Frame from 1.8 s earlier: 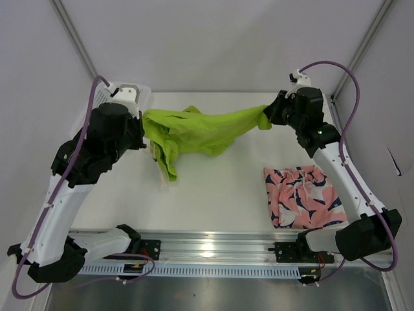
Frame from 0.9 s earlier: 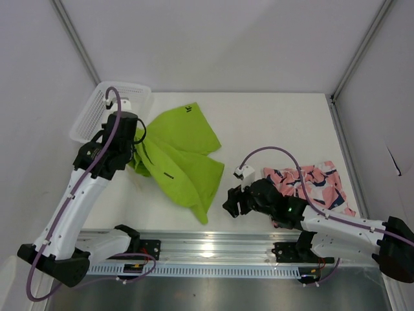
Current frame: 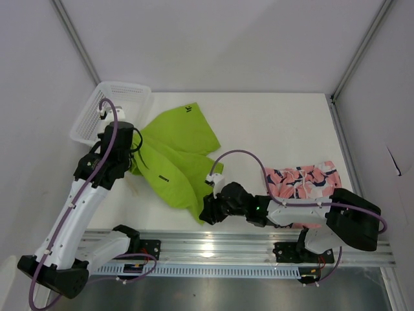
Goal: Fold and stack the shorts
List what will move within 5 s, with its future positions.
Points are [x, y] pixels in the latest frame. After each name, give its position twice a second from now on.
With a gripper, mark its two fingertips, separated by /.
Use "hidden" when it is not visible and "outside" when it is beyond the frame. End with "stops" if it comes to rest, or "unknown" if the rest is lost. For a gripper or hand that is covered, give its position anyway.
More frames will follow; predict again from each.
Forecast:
lime green shorts: [179, 157] [178, 158] [177, 160] [177, 161] [177, 161] [177, 161] [184, 144] [190, 132] [200, 127] [230, 152] [218, 157]
robot's left gripper: [116, 147]/[116, 147] [116, 147]/[116, 147] [116, 147]/[116, 147] [116, 148]/[116, 148] [115, 147]/[115, 147] [116, 147]/[116, 147] [125, 146]/[125, 146] [133, 131]/[133, 131] [117, 134]/[117, 134] [125, 142]/[125, 142] [159, 136]/[159, 136]
robot's right gripper: [200, 216]/[206, 211] [198, 217]/[201, 214] [194, 231]/[194, 231] [193, 235]/[197, 229] [189, 233]/[194, 225] [191, 226]/[191, 226] [243, 157]/[243, 157] [273, 94]/[273, 94] [298, 78]/[298, 78] [333, 69]/[333, 69] [265, 100]/[265, 100]

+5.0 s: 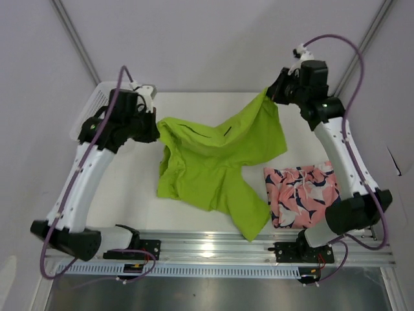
lime green shorts: [219, 157] [213, 150] [210, 133] [210, 133] [210, 133] [210, 133] [210, 133] [211, 131] stops
robot's left gripper: [158, 135]/[158, 135] [162, 132]/[162, 132] [137, 110]/[157, 107] [153, 121]/[175, 117] [150, 170]/[169, 163] [150, 174]/[168, 166] [154, 172]/[169, 164] [156, 166]/[168, 159] [162, 161]/[163, 161] [154, 156]/[154, 156] [143, 159]/[155, 150]
robot's right gripper: [267, 90]/[267, 90] [257, 91]/[257, 91] [257, 71]/[271, 81] [251, 98]/[266, 106] [242, 156]/[257, 159] [244, 175]/[259, 177] [245, 178]/[250, 180] [258, 155]/[258, 155] [267, 137]/[267, 137] [269, 132]/[269, 132] [262, 126]/[274, 133]

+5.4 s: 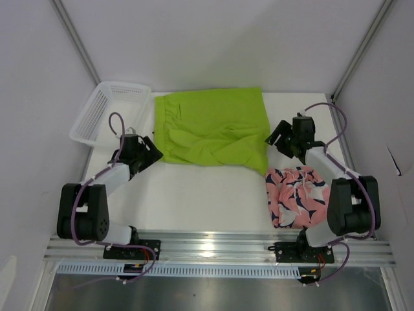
lime green shorts: [212, 128] [212, 127] [212, 128] [210, 133] [208, 135] [206, 138] [205, 141] [203, 145] [202, 148] stops
robot's left gripper: [150, 163]/[162, 154] [155, 157]/[161, 153] [157, 152]/[157, 152] [152, 144]/[152, 144] [152, 143]/[152, 143] [147, 140]/[147, 140] [142, 147]/[142, 147] [128, 157]/[148, 147] [135, 170]/[153, 158] [137, 171]/[154, 159] [136, 174]/[152, 163]
robot's right gripper: [266, 141]/[278, 149] [261, 149]/[273, 156] [252, 159]/[264, 162] [252, 172]/[266, 175] [246, 183]/[259, 184] [250, 180]/[250, 180] [253, 179]/[253, 179] [246, 186]/[259, 188] [244, 195]/[255, 195] [239, 202]/[241, 202] [238, 210]/[242, 210]

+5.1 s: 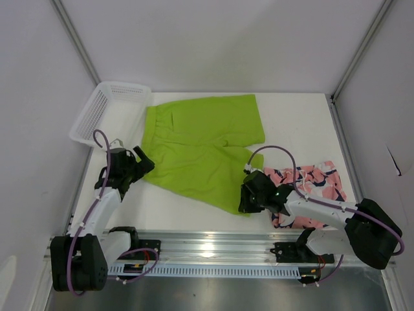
robot's left gripper: [136, 175]/[152, 163] [133, 180]/[148, 167] [131, 185]/[144, 171] [130, 185]/[143, 172] [130, 186]/[141, 172] [129, 186]/[141, 173] [134, 174]/[140, 167] [138, 170]/[138, 170] stops
robot's right gripper: [239, 209]/[243, 209] [237, 205]/[252, 203] [242, 212]/[257, 212] [236, 210]/[246, 214] [245, 212]/[245, 212] [251, 207]/[251, 207] [253, 208]/[253, 208] [251, 210]/[259, 211] [247, 215]/[260, 216] [240, 209]/[248, 209] [246, 211]/[246, 211]

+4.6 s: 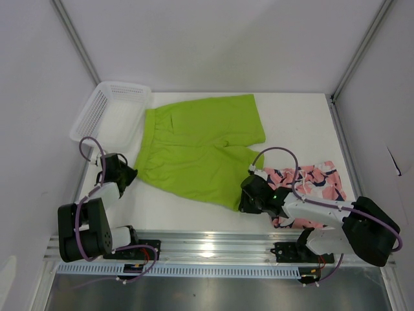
lime green shorts: [202, 150] [202, 152] [201, 159] [202, 150] [203, 139] [204, 130] [205, 137] [212, 153] [209, 155] [206, 143] [206, 138]
robot's left gripper: [136, 172]/[136, 172] [135, 173]/[135, 173] [135, 180]/[135, 180] [128, 164]/[128, 164] [128, 147]/[128, 147] [132, 130]/[132, 130] [131, 149]/[131, 149] [132, 170]/[132, 170] [129, 167]/[129, 167] [129, 147]/[129, 147] [138, 130]/[138, 130]
robot's right gripper: [240, 208]/[245, 208] [250, 214]/[250, 214] [256, 211]/[256, 211] [263, 167]/[263, 167] [258, 125]/[258, 125] [258, 106]/[258, 106] [259, 133]/[259, 133] [280, 160]/[280, 160] [270, 147]/[270, 147] [259, 111]/[259, 111] [256, 113]/[256, 113]

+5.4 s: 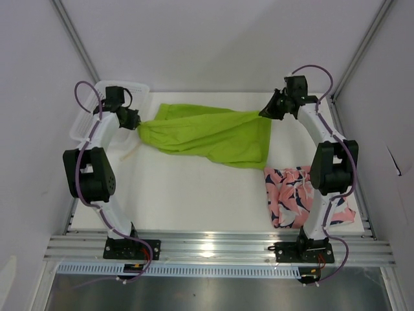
lime green shorts: [208, 135] [209, 133] [201, 144] [199, 152] [197, 159] [198, 157] [199, 155] stops
robot's left gripper: [140, 123]/[140, 123] [138, 119]/[138, 119] [120, 134]/[120, 134] [120, 146]/[120, 146] [125, 141]/[125, 141] [130, 139]/[130, 139] [135, 136]/[135, 135] [132, 144]/[140, 125] [136, 145]/[148, 128] [142, 165]/[156, 151] [144, 170]/[158, 156]
robot's right gripper: [261, 114]/[261, 114] [255, 122]/[255, 122] [262, 157]/[262, 157] [262, 157]/[262, 157] [261, 138]/[261, 138] [257, 131]/[257, 131] [253, 123]/[253, 123] [249, 123]/[259, 129] [251, 125]/[260, 129] [241, 139]/[241, 139] [244, 135]/[244, 135]

